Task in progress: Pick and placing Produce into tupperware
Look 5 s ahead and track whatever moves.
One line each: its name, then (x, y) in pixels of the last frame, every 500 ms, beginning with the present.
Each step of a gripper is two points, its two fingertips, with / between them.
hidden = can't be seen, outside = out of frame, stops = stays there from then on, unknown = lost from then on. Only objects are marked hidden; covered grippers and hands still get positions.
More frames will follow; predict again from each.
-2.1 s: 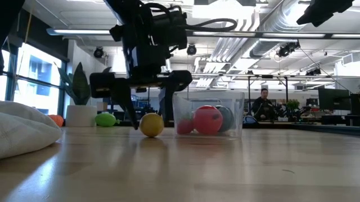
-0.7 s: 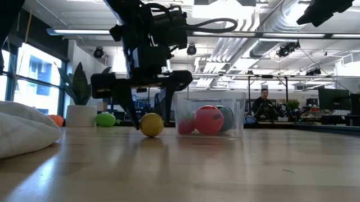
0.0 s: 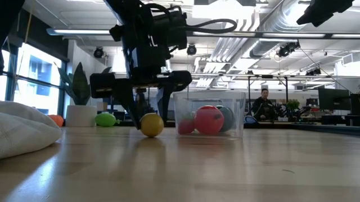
yellow lemon: (151, 125) (151, 125) (150, 123) (172, 87) (194, 51) (207, 71) (204, 94) (204, 97) (203, 100) stops
robot's left gripper: (163, 126)/(140, 130) (162, 126)/(140, 129) (161, 124)/(139, 128) (165, 78)/(148, 84) (200, 49)/(187, 55) (214, 71)/(199, 75) (212, 94)/(196, 97) (209, 98)/(192, 101) (211, 100)/(195, 104) stops

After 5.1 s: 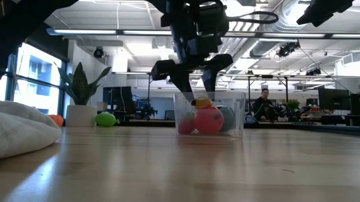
yellow lemon: (202, 102) (207, 108) stops
robot's left gripper: (212, 101)/(194, 104) (212, 98)/(195, 103) (197, 63)/(184, 64) (173, 71)/(164, 68) (159, 78)/(153, 73) (123, 77)/(120, 76) (78, 95)/(83, 96) (70, 95)/(77, 96) (61, 94)/(67, 97) (52, 105)/(56, 109) (58, 107)/(62, 110)
robot's right gripper: (298, 24)/(298, 24) (298, 24)/(298, 24) (298, 24)/(298, 24) (298, 24)/(298, 24) (300, 32)/(300, 32) stops

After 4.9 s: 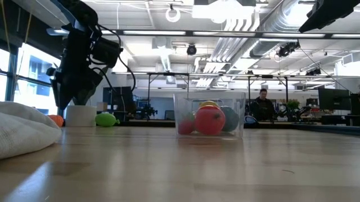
robot's left gripper: (58, 107)/(62, 110) (60, 107)/(64, 110) (56, 103)/(62, 111) (57, 107)/(59, 114) (50, 116)/(52, 123) (54, 118)/(55, 124) (49, 122)/(51, 128) stops

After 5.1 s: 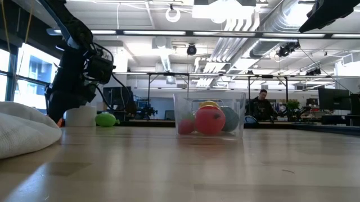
orange fruit: (53, 122) (54, 121) (77, 110) (138, 72) (181, 54) (209, 60) (206, 99) (203, 109) (202, 112) (201, 113) (198, 114)
robot's left gripper: (49, 122)/(52, 127) (48, 122)/(50, 127) (73, 115)/(76, 117) (146, 62)/(147, 59) (193, 17)/(192, 14) (215, 59)/(210, 58) (209, 101)/(203, 103) (209, 105)/(202, 108) (209, 110)/(202, 113) (208, 110)/(200, 114) (205, 108)/(197, 112)

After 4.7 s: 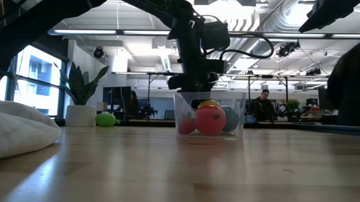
robot's left gripper: (208, 110)/(199, 114) (210, 99)/(202, 102) (206, 90)/(197, 92) (194, 94)/(184, 94) (191, 94)/(188, 93) (189, 93)/(189, 93) (185, 102)/(185, 102) (182, 103)/(182, 103) (181, 101)/(181, 101) (182, 95)/(182, 95) (181, 79)/(181, 79)

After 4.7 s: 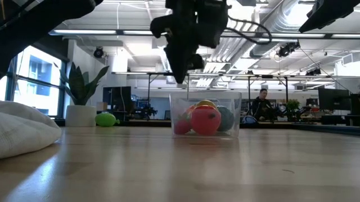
robot's left gripper: (178, 84)/(178, 84) (178, 82)/(178, 82) (162, 76)/(162, 76) (138, 87)/(138, 87) (123, 97)/(123, 97) (118, 100)/(118, 100) (113, 110)/(113, 110) (108, 114)/(108, 114) (108, 114)/(108, 114) (108, 112)/(108, 113) (101, 110)/(103, 112)
robot's right gripper: (300, 32)/(300, 32) (300, 32)/(300, 32) (300, 32)/(300, 32) (293, 33)/(293, 33) (296, 32)/(296, 32) stops

